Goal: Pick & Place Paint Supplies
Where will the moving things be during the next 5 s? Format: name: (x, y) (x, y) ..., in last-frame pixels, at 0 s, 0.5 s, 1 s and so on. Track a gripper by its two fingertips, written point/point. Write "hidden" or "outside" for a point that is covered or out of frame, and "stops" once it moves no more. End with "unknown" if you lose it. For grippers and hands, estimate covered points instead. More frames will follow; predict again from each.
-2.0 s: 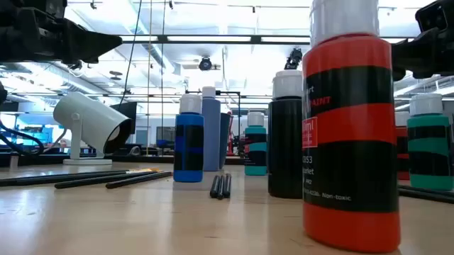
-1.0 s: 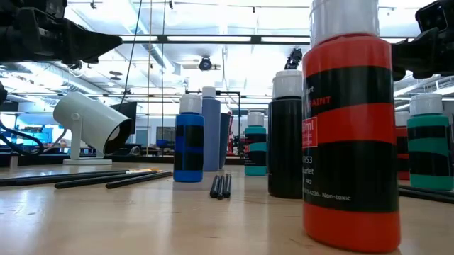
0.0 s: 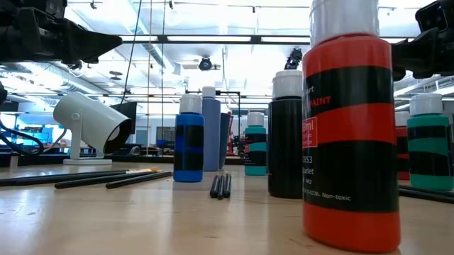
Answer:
robot's left gripper: (122, 43)/(121, 42) (122, 43)/(121, 42) (122, 43)/(121, 42) (122, 43)/(121, 42) (122, 43)/(121, 42) (122, 43)/(121, 42) (121, 30)/(120, 29) (111, 1)/outside outside outside outside
robot's right gripper: (371, 54)/(365, 56) (371, 54)/(365, 56) (371, 54)/(365, 56) (371, 54)/(365, 56) (371, 53)/(366, 55) (386, 9)/(378, 14) (370, 6)/(367, 10) (368, 16)/(362, 23) (380, 3)/(367, 16) stops

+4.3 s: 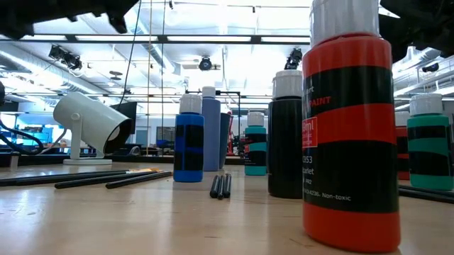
lavender paint bottle: (209, 130) (209, 130) (209, 130) (209, 130) (209, 130) (209, 130) (209, 130) (209, 130) (209, 130) (215, 121) (228, 100)
robot's left gripper: outside outside (194, 9)/outside (193, 30)/(195, 24) (189, 55)/(192, 48) (202, 65)/(206, 59) (212, 79)/(223, 74) (209, 95)/(219, 88) (210, 94)/(219, 88) (212, 94)/(218, 90) (229, 56)/(234, 49)

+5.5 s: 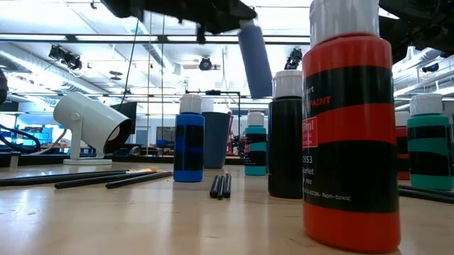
lavender paint bottle: (254, 59) (270, 115) (269, 131) stops
robot's left gripper: (253, 29)/(259, 22) (273, 85)/(280, 81) (267, 97)/(275, 94) (262, 98)/(273, 95) (270, 78)/(281, 74) (269, 69)/(281, 64) (269, 66)/(280, 61) (270, 60)/(281, 54) (274, 58)/(285, 51) stops
robot's right gripper: (378, 3)/(366, 17) (379, 2)/(366, 17) (379, 2)/(366, 17) outside/(377, 5) outside outside outside outside outside outside outside

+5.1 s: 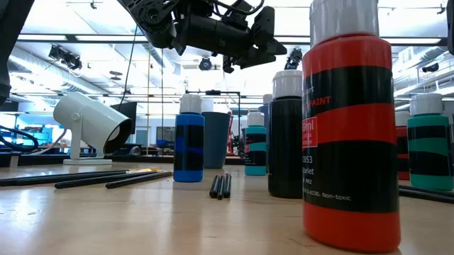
robot's left gripper: (275, 58)/(285, 50) (274, 8)/outside outside outside outside outside outside outside outside outside outside
robot's right gripper: outside outside outside outside/(307, 5) (283, 59)/(286, 62) (297, 81)/(301, 82) (314, 99)/(318, 101) (313, 93)/(318, 95) (312, 36)/(309, 49) (315, 27)/(310, 42) (313, 38)/(308, 52)

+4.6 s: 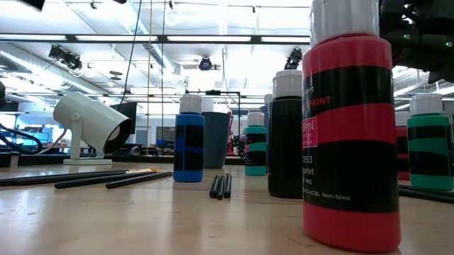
yellow paint bottle: hidden hidden hidden hidden hidden (86, 30) (162, 22) (226, 30) (260, 36) (262, 38) (267, 10)
robot's right gripper: (315, 28)/(310, 43) (313, 38)/(308, 52) (311, 42)/(308, 56) (310, 44)/(308, 58) (310, 44)/(308, 58) (310, 44)/(308, 58) (302, 4)/(293, 19) (278, 2)/(269, 19) (258, 30)/(254, 42) (258, 31)/(254, 41) outside/(260, 13)

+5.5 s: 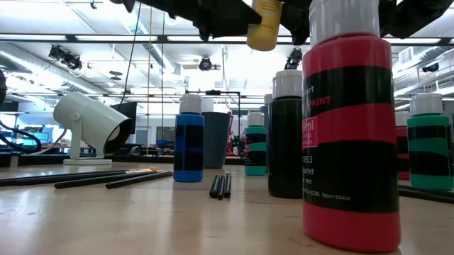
yellow paint bottle: (268, 5) (268, 2) (269, 1) (269, 2) (268, 5) (268, 9) (267, 13) (289, 76) hidden hidden hidden
robot's left gripper: (254, 32)/(260, 22) (260, 24)/(266, 7) (260, 22)/(265, 11) (258, 28)/(263, 17) (257, 31)/(262, 21) (255, 37)/(261, 27) (253, 42)/(259, 32) (248, 51)/(256, 42) stops
robot's right gripper: outside/(260, 5) outside outside outside outside outside outside (277, 40)/(278, 45) (286, 70)/(290, 72) (290, 93)/(294, 94) (289, 93)/(293, 95)

